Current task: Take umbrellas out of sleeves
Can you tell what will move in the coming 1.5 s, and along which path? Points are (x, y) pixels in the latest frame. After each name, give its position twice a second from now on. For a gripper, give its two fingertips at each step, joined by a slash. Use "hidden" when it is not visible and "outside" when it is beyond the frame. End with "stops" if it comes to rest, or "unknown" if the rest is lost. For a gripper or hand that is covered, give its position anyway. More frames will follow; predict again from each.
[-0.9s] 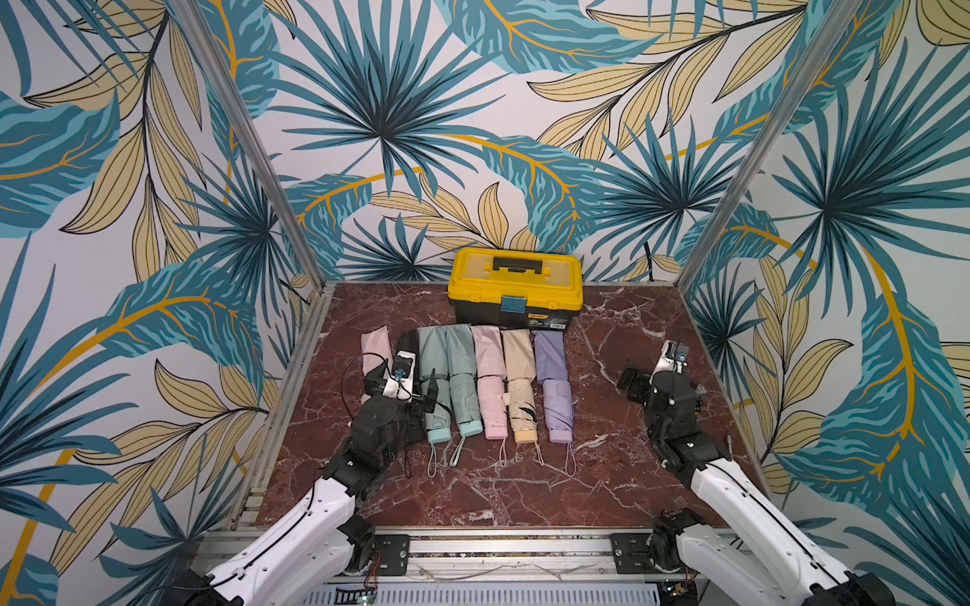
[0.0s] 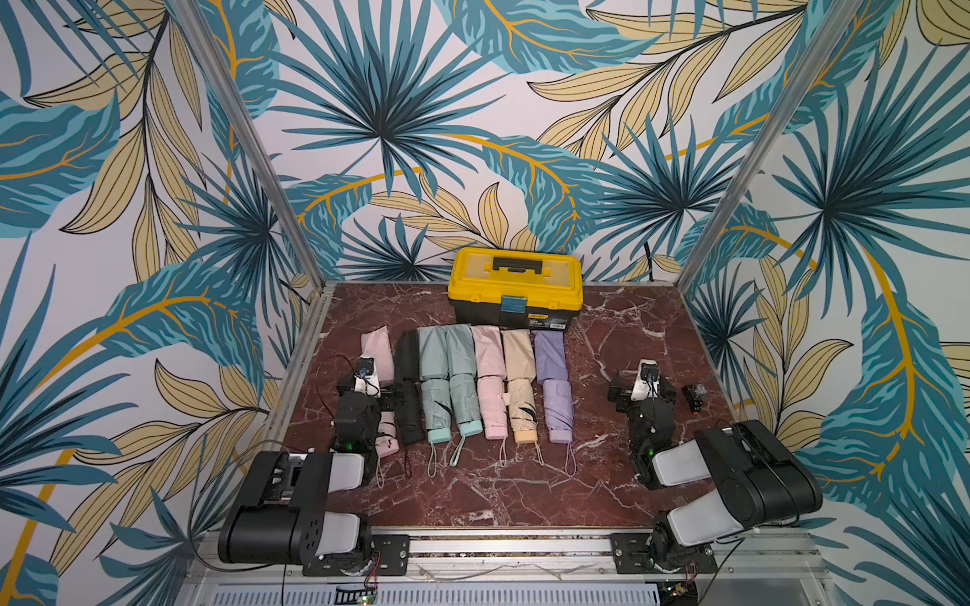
robot's right gripper: (619, 371)/(659, 376) (623, 351)/(662, 357) (621, 360)/(658, 366) (612, 362)/(648, 364)

